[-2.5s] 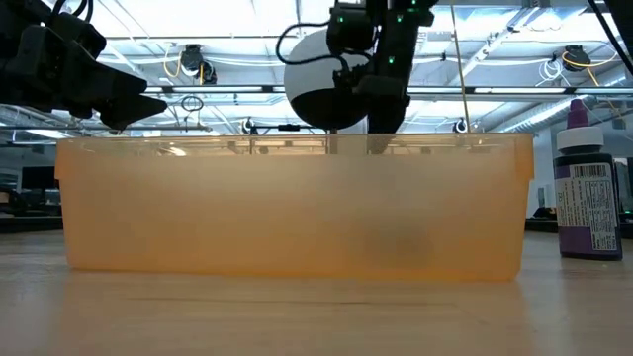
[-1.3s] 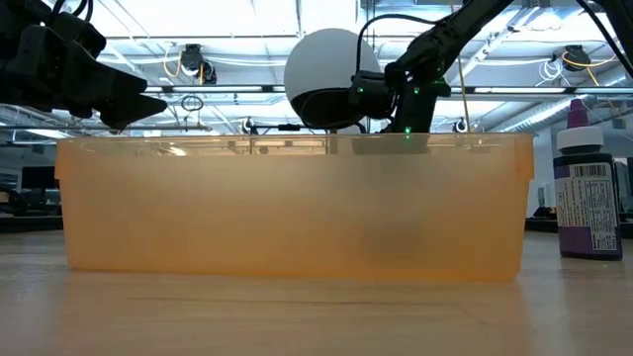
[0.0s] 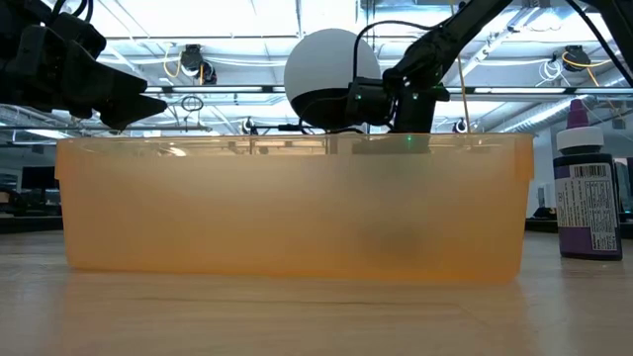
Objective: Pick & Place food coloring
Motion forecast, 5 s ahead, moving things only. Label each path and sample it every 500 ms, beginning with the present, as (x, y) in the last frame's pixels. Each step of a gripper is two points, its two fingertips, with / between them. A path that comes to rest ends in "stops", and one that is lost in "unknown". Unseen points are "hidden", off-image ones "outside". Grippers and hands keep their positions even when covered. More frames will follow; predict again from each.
robot's right gripper: (388, 225)/(388, 224) (374, 163)/(374, 163) (379, 164)/(377, 165) (390, 225)/(388, 224) (383, 226)/(377, 225) (386, 214)/(380, 214) (350, 137)/(348, 139) (325, 152)/(330, 154) (330, 211)/(332, 208) (332, 227)/(334, 223) (331, 226)/(331, 225)

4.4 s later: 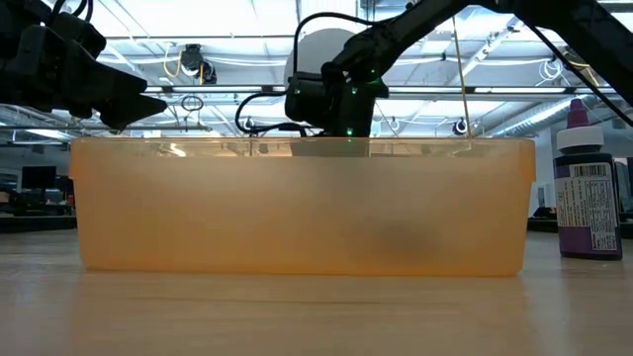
translucent orange plastic bin: (303, 206) (303, 206) (303, 206) (303, 206) (303, 206) (315, 206) (327, 206) (337, 207) stops
robot's right gripper: (332, 227)/(334, 223) (330, 226)/(331, 225) (329, 200)/(329, 200) (381, 128)/(379, 129) (400, 205)/(397, 204) (405, 229)/(402, 229) (406, 228)/(397, 226) (412, 117)/(405, 131) (463, 74)/(449, 85) (494, 70)/(479, 80) (497, 91)/(479, 103)

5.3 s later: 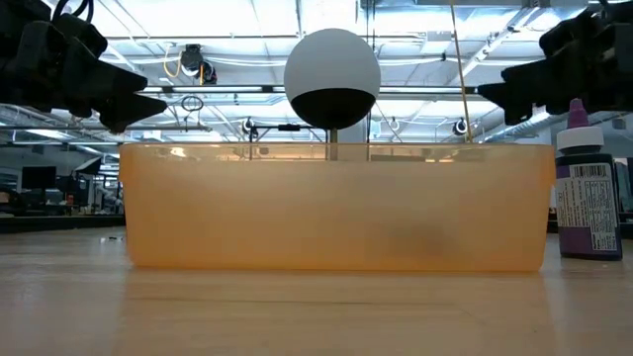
robot's left gripper: (170, 105)/(152, 85) (171, 104)/(155, 74) (171, 118)/(177, 81) (145, 173)/(169, 156) (118, 205)/(152, 202) (127, 226)/(153, 231) (135, 238)/(157, 244) (126, 239)/(147, 246) (125, 241)/(136, 245) (139, 241)/(146, 243) (143, 241)/(147, 243)

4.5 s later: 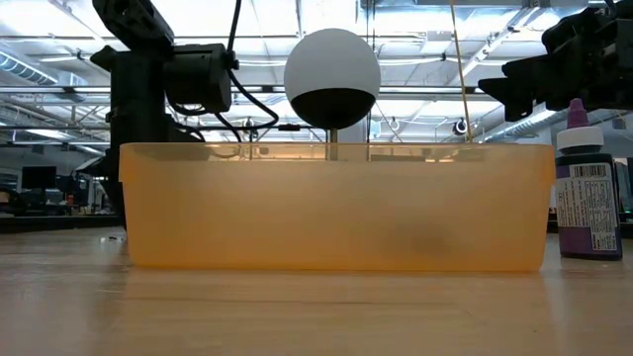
robot's left gripper: (139, 241)/(146, 243) (143, 241)/(147, 243) (163, 195)/(166, 196) (238, 120)/(243, 117) (256, 227)/(260, 228) (240, 239)/(247, 243) (250, 196)/(267, 193) (194, 124)/(205, 126) (156, 161)/(166, 170) (148, 205)/(156, 213) (149, 225)/(158, 234)

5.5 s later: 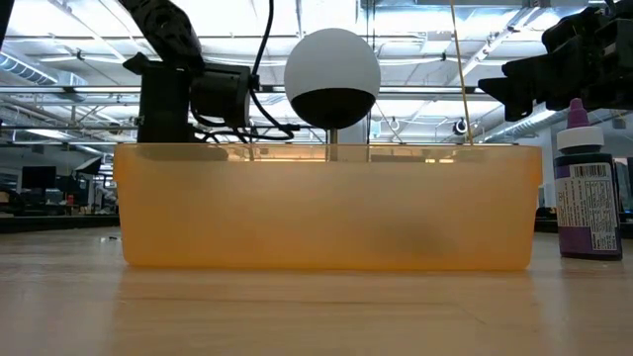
translucent orange plastic bin: (327, 207) (327, 207) (327, 207) (327, 207) (313, 206) stops
robot's left gripper: (153, 229)/(161, 236) (149, 227)/(152, 230) (206, 148)/(209, 147) (221, 141)/(223, 139) (211, 244)/(212, 247) (227, 216)/(232, 218) (203, 136)/(208, 135) (160, 130)/(173, 133) (151, 197)/(167, 198) (155, 209)/(171, 211) (156, 218)/(172, 220)

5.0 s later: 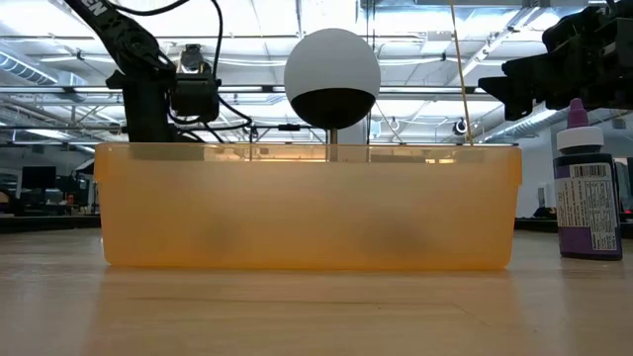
robot's left gripper: (156, 218)/(172, 220) (150, 225)/(167, 228) (151, 236)/(167, 240) (147, 238)/(157, 240) (139, 226)/(142, 226) (219, 133)/(221, 130) (212, 195)/(212, 197) (233, 193)/(234, 194) (300, 175)/(303, 174) (293, 240)/(296, 242) (293, 240)/(303, 242)

